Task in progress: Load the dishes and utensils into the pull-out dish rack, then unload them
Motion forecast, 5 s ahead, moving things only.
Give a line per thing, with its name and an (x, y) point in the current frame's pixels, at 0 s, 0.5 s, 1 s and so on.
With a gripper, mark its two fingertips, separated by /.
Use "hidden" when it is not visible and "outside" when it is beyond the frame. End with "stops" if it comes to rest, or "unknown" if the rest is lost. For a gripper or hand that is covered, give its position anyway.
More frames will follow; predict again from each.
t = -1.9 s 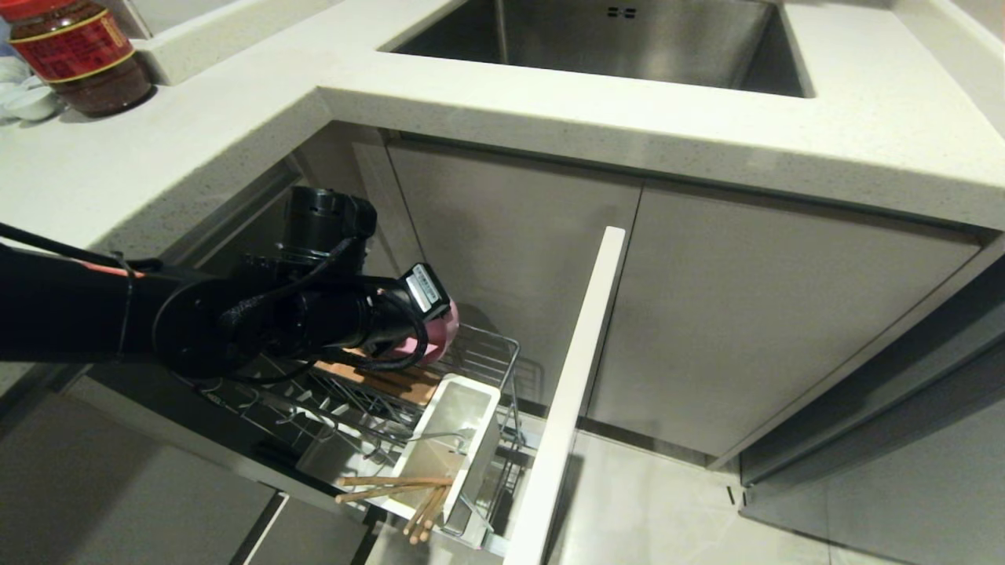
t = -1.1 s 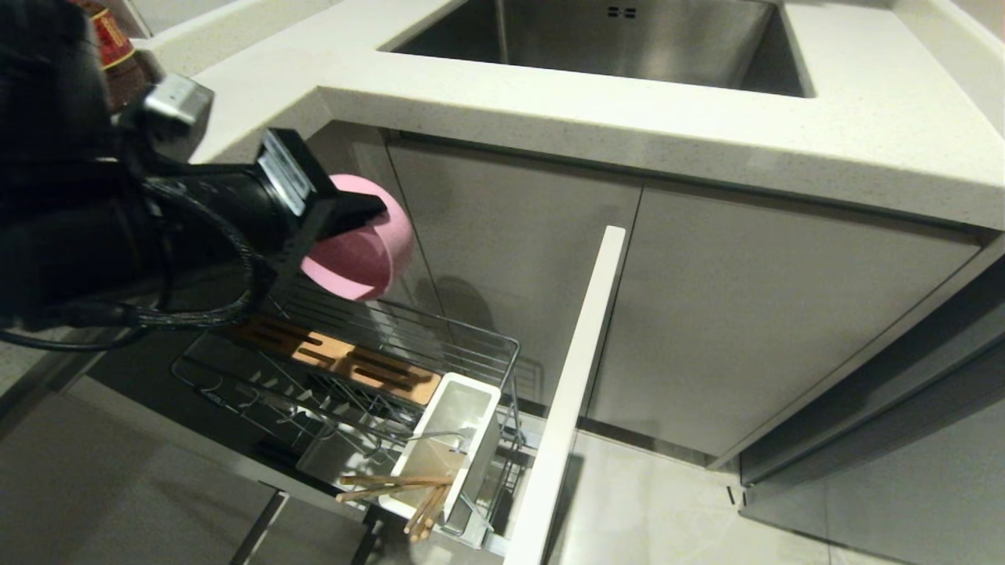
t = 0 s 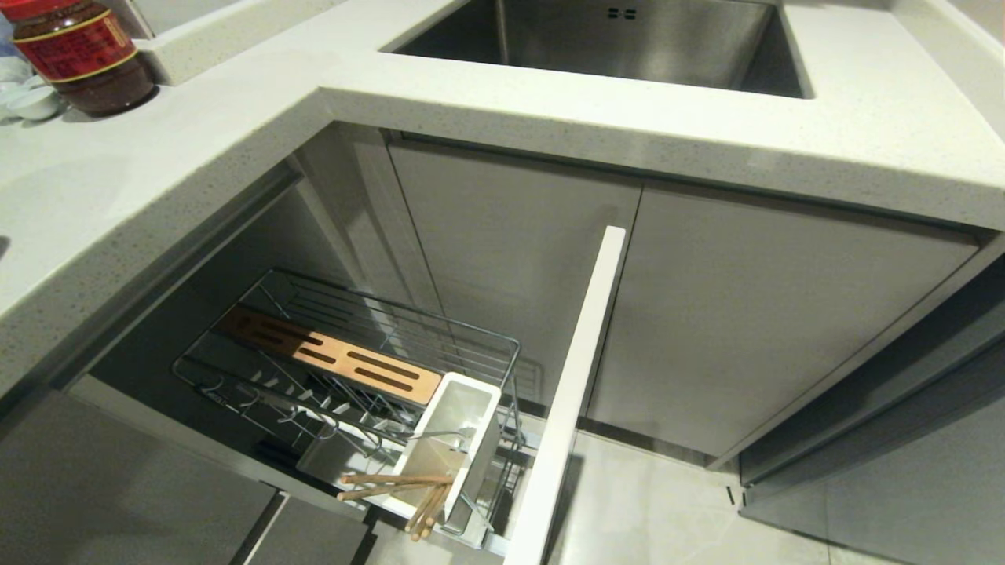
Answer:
robot's left gripper: outside outside outside outside outside outside outside outside outside (123, 129)/(124, 128) (292, 349)/(294, 348)

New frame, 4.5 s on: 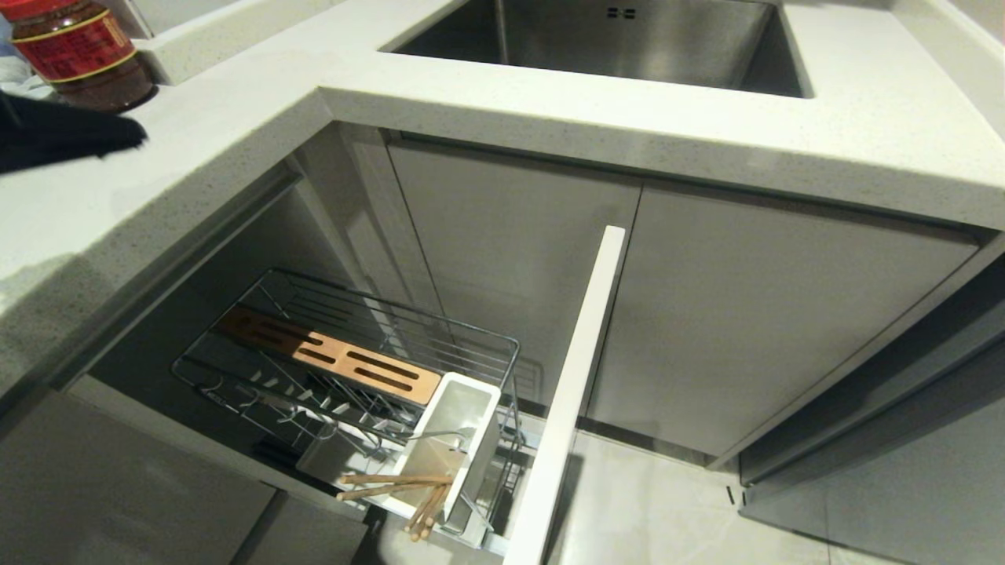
robot's left gripper: (155, 160)/(156, 159) (298, 354)/(300, 354) (330, 407)/(384, 370) (356, 448)/(428, 392) (377, 452)/(449, 391) (384, 453)/(455, 391) (387, 454)/(458, 392) (395, 451)/(454, 402) (424, 427)/(428, 425) (424, 424)/(426, 422) (402, 415)/(406, 412)

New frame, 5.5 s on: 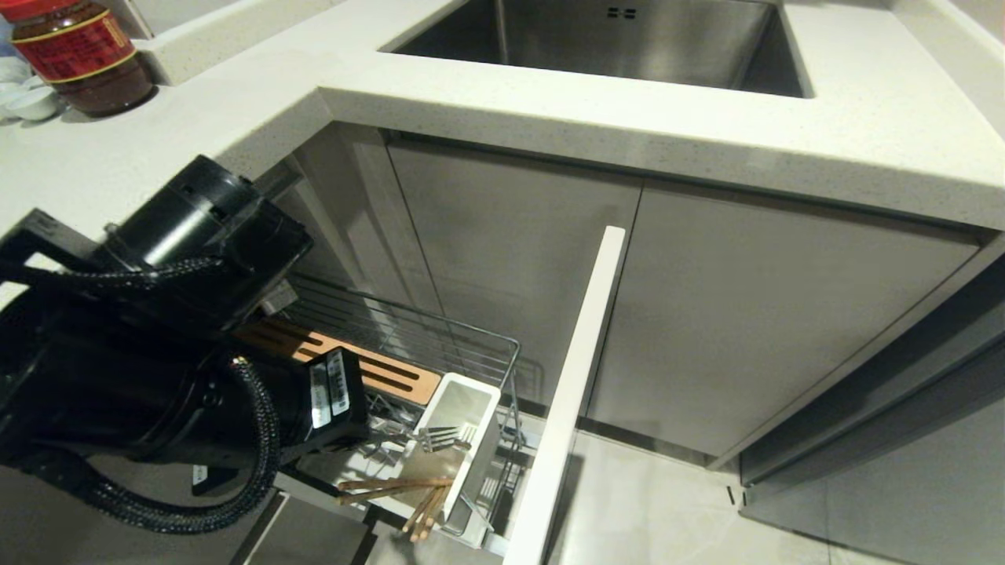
metal fork: (400, 436) (341, 383) (172, 164) hidden hidden hidden hidden hidden hidden hidden hidden
robot's left gripper: (353, 442)/(357, 440) (289, 381)/(293, 378) (13, 163)/(15, 158) outside outside outside outside outside outside outside outside

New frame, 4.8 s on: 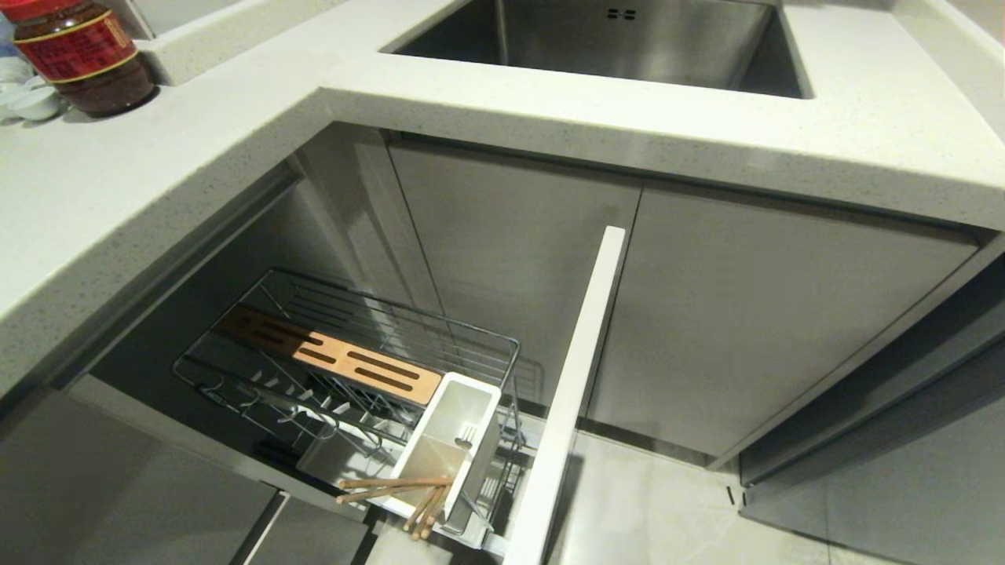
wooden chopstick: (391, 490) (391, 490) (391, 490) (391, 490) (391, 490) (391, 490) (391, 490) (391, 490) (395, 492) (387, 484) (374, 474)
wooden chopstick: (396, 480) (396, 480) (396, 480) (396, 480) (396, 480) (396, 480) (396, 480) (396, 480) (402, 468) (399, 447) (403, 425)
pull-out dish rack: (396, 408) (396, 408) (396, 408) (396, 408) (396, 408) (396, 408) (396, 408) (396, 408) (396, 408) (380, 404) (369, 401)
robot's left gripper: outside outside outside outside outside (134, 120)/(136, 119) (299, 343)/(300, 343) (341, 455)/(343, 455) (347, 505)/(349, 505) (320, 504)/(365, 518) (287, 490)/(369, 510)

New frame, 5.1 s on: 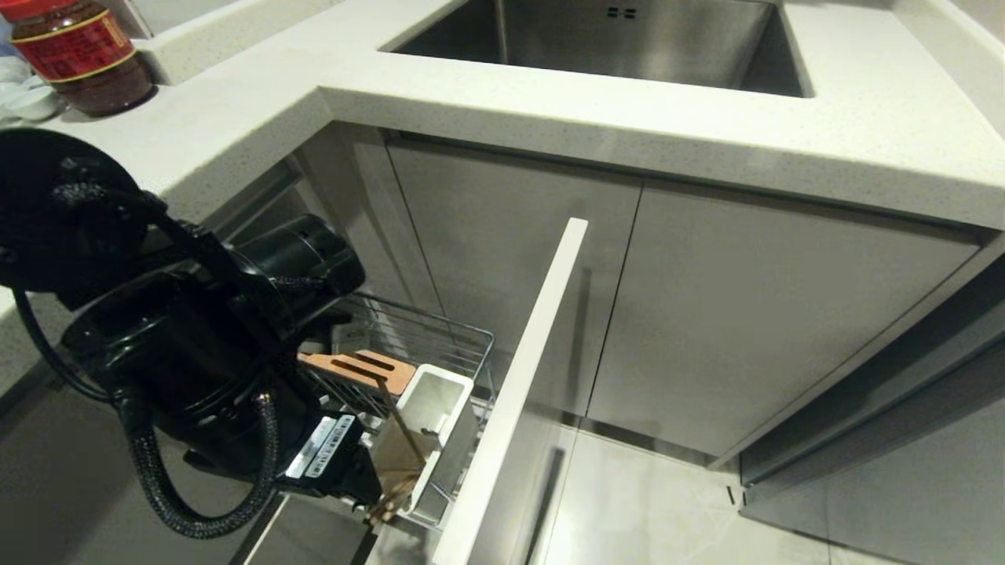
wooden chopstick: (372, 472) (372, 472) (372, 472) (372, 472) (372, 472) (371, 471) (358, 465) (308, 448) (224, 318) (139, 189) hidden
robot's left gripper: (284, 486)/(369, 506) (255, 483)/(350, 505) (267, 490)/(360, 510) (271, 498)/(362, 521) (301, 502)/(351, 515) (332, 512)/(339, 514) (307, 514)/(314, 516) (234, 512)/(242, 515) (94, 520)/(102, 525) outside outside

